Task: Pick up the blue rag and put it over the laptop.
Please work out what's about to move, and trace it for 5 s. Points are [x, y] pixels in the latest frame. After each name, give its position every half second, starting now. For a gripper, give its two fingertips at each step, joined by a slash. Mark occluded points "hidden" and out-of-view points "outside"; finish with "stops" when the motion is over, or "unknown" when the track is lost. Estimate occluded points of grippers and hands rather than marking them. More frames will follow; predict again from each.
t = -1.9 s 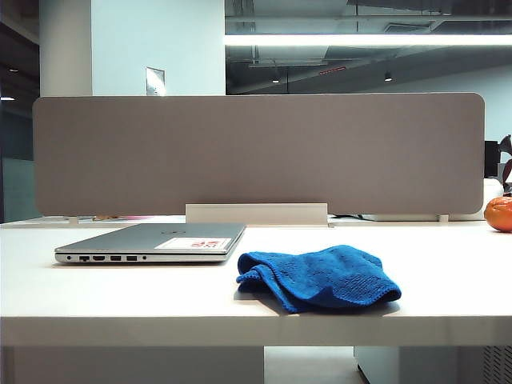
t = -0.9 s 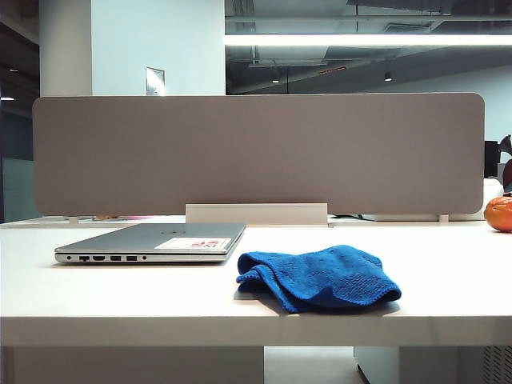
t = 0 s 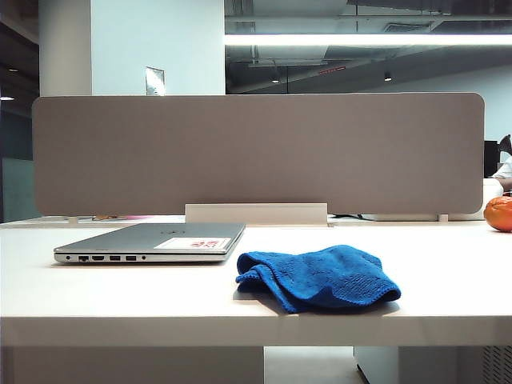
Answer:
blue rag: [319, 278] [319, 278] [319, 278] [319, 278] [319, 278] [319, 278] [319, 278] [322, 276] [325, 256] [307, 210] [239, 196]
robot's left gripper: outside outside [27, 61]/[28, 60] [164, 168]/[165, 167] [242, 192]/[243, 192] [236, 234]/[256, 226] [238, 263]/[285, 249] [253, 285]/[304, 274] [279, 275]/[282, 275] [291, 178]/[293, 177] [210, 182]/[212, 182]

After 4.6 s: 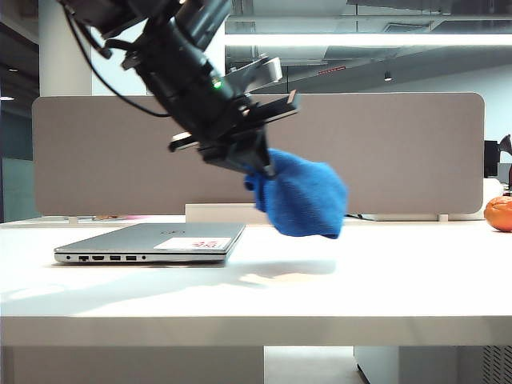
blue rag: [299, 193] [214, 198] [191, 207] [176, 219] [176, 225] [174, 230] stops
robot's left gripper: [273, 175]/[275, 174] [193, 182]/[195, 182] [172, 194]/[174, 194] [145, 200]/[167, 202] [132, 181]/[167, 184] [120, 137]/[124, 138] [86, 102]/[88, 102] [54, 81]/[56, 81] [40, 83]/[41, 83] [43, 81]/[45, 81] [47, 77]/[49, 77]

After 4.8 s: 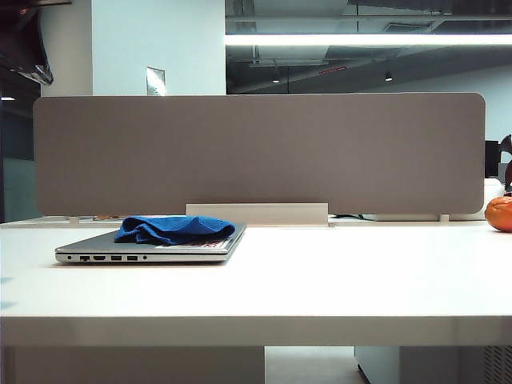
robot's left gripper: [47, 77]/[49, 77] [43, 68]/[45, 68] outside outside outside outside outside outside outside stops

